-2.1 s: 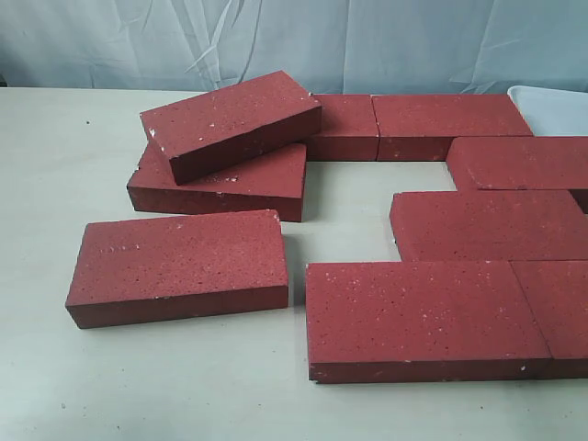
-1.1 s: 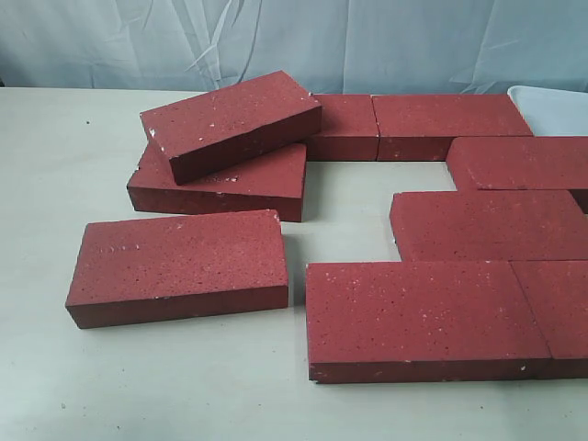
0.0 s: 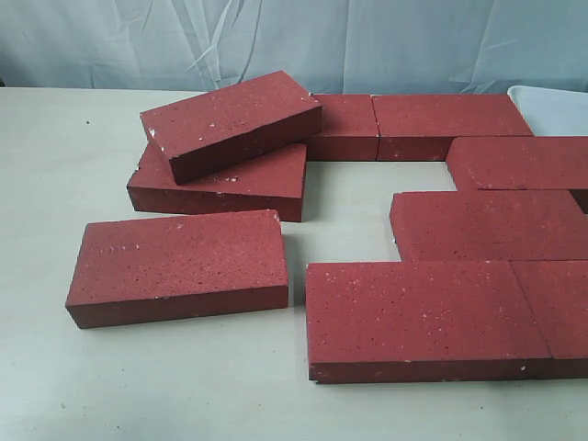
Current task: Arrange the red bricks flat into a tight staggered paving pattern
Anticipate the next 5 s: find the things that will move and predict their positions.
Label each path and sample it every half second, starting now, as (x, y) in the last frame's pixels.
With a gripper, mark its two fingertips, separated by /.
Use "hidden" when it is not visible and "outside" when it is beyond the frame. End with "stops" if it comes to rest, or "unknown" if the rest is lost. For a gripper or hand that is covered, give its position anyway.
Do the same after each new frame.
robot's right gripper: outside outside outside outside outside (569, 128)/(569, 128) (475, 119)/(475, 119) (404, 123)/(404, 123) (397, 143)/(397, 143) stops

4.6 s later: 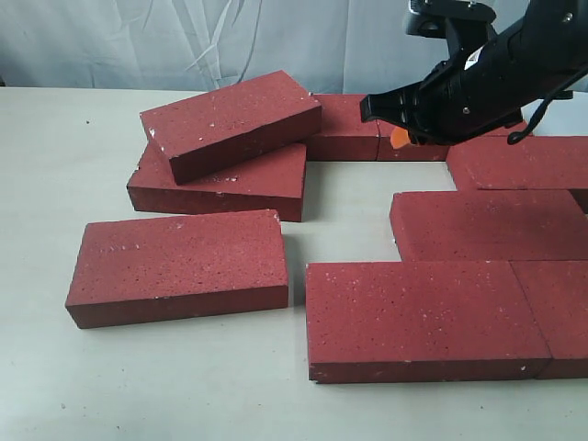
red brick: (231, 127) (231, 127) (231, 127) (231, 127) (231, 127) (231, 127) (231, 127) (231, 127) (234, 125) (243, 121) (254, 117)
robot's left gripper: outside outside outside outside outside outside outside outside (105, 159)/(106, 159) (169, 112)/(169, 112) (197, 92)/(197, 92)
robot's right gripper: (397, 143)/(397, 143) (397, 145)/(397, 145) (398, 149)/(398, 149) (398, 149)/(398, 149) (396, 163)/(396, 163) (394, 163)/(394, 163) (394, 163)/(394, 163) (394, 162)/(394, 162) stops

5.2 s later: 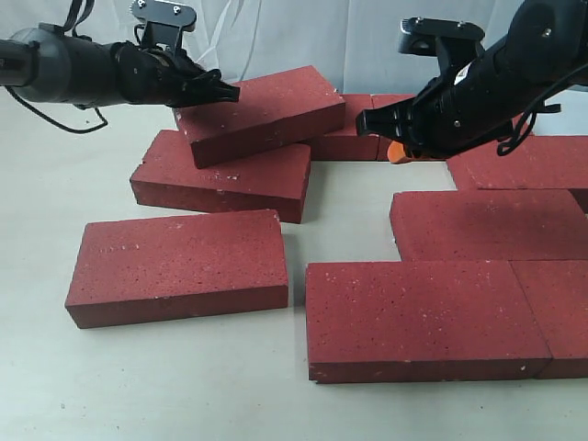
red brick: (258, 116) (258, 116) (258, 116) (260, 115) (262, 113) (268, 111) (282, 106) stops
red brick: (223, 175) (223, 175) (223, 175) (223, 175) (223, 175) (223, 175) (216, 175) (197, 179) (176, 184) stops
robot's left gripper: (208, 85)/(208, 85) (196, 83)/(197, 83) (166, 76)/(166, 76) (146, 106)/(146, 105) (183, 153)/(184, 152) (196, 145)/(197, 145) (214, 135)/(214, 135) (122, 138)/(122, 138) (83, 122)/(83, 122) (50, 179)/(50, 179) (56, 169)/(56, 169)
robot's right gripper: (394, 158)/(394, 158) (396, 168)/(396, 168) (397, 186)/(397, 186) (384, 212)/(384, 212) (381, 211)/(381, 211) (379, 208)/(379, 208) (379, 209)/(379, 209) (379, 212)/(379, 212) (379, 211)/(379, 211) (379, 202)/(379, 202) (379, 201)/(379, 201)

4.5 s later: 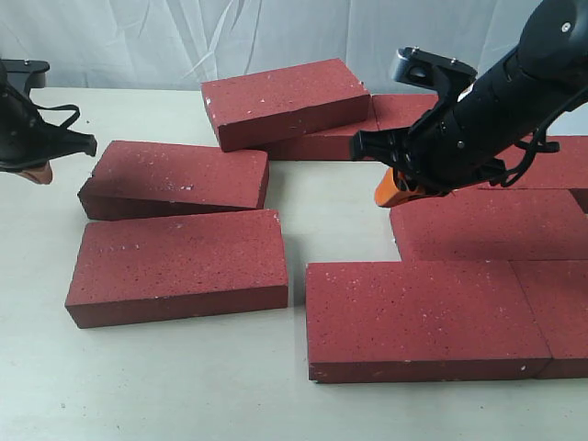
red brick: (176, 184) (176, 184) (176, 184) (204, 181) (238, 177) (263, 177) (282, 177) (299, 178) (318, 177) (337, 174) (358, 176)
robot's left gripper: (50, 179)/(50, 179) (56, 169)/(56, 169) (78, 193)/(79, 193) (122, 190)/(122, 190) (153, 191)/(154, 191) (179, 187)/(179, 187) (198, 183)/(198, 183) (216, 194)/(217, 194) (230, 194)/(230, 194) (256, 187)/(256, 187) (275, 197)/(275, 197)

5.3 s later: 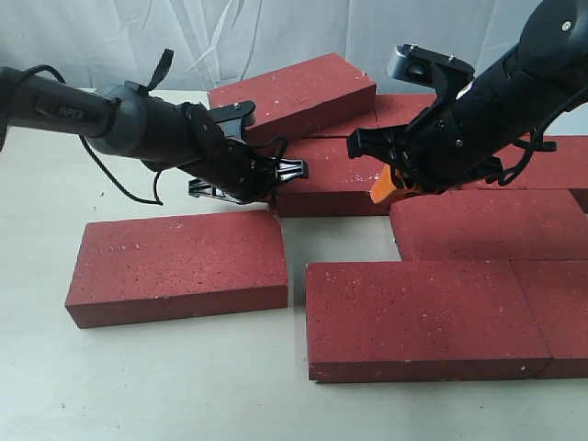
red brick: (362, 176) (377, 175) (379, 175) stops
robot's left gripper: (280, 196)/(280, 196) (296, 189)/(296, 189) (296, 195)/(297, 194) (298, 192)/(298, 192) (278, 183)/(278, 183) (300, 169)/(300, 169) (282, 178)/(283, 178) (246, 153)/(247, 153) (185, 124)/(186, 124) (57, 156)/(58, 156) (24, 227)/(25, 227)
robot's right gripper: (375, 199)/(375, 199) (375, 198)/(375, 198) (375, 197)/(375, 197) (375, 197)/(375, 197) (375, 197)/(375, 197) (375, 197)/(375, 197) (375, 198)/(375, 198) (375, 206)/(375, 206) (361, 206)/(361, 206) (293, 243)/(293, 243) (236, 255)/(236, 255)

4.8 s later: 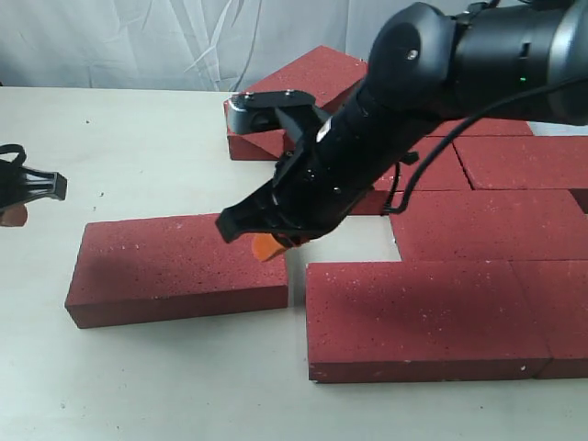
red brick: (179, 267) (179, 267) (179, 267) (186, 265) (193, 262) (200, 260) (201, 255) (203, 250) (206, 242) (209, 242) (211, 242)
robot's left gripper: (22, 216)/(23, 216) (37, 253)/(37, 253) (74, 271)/(74, 271) (88, 267)/(89, 266) (102, 258)/(103, 257) (103, 259)/(103, 259) (104, 253)/(104, 253) (105, 249)/(105, 249) (104, 238)/(104, 238) (95, 231)/(95, 231) (116, 239)/(116, 239)
robot's right gripper: (254, 258)/(254, 258) (246, 265)/(246, 265) (240, 257)/(240, 257) (239, 254)/(239, 254) (251, 241)/(251, 241) (250, 246)/(250, 246) (271, 310)/(271, 310) (271, 294)/(271, 294) (256, 281)/(256, 281) (264, 221)/(264, 221) (291, 198)/(291, 198)

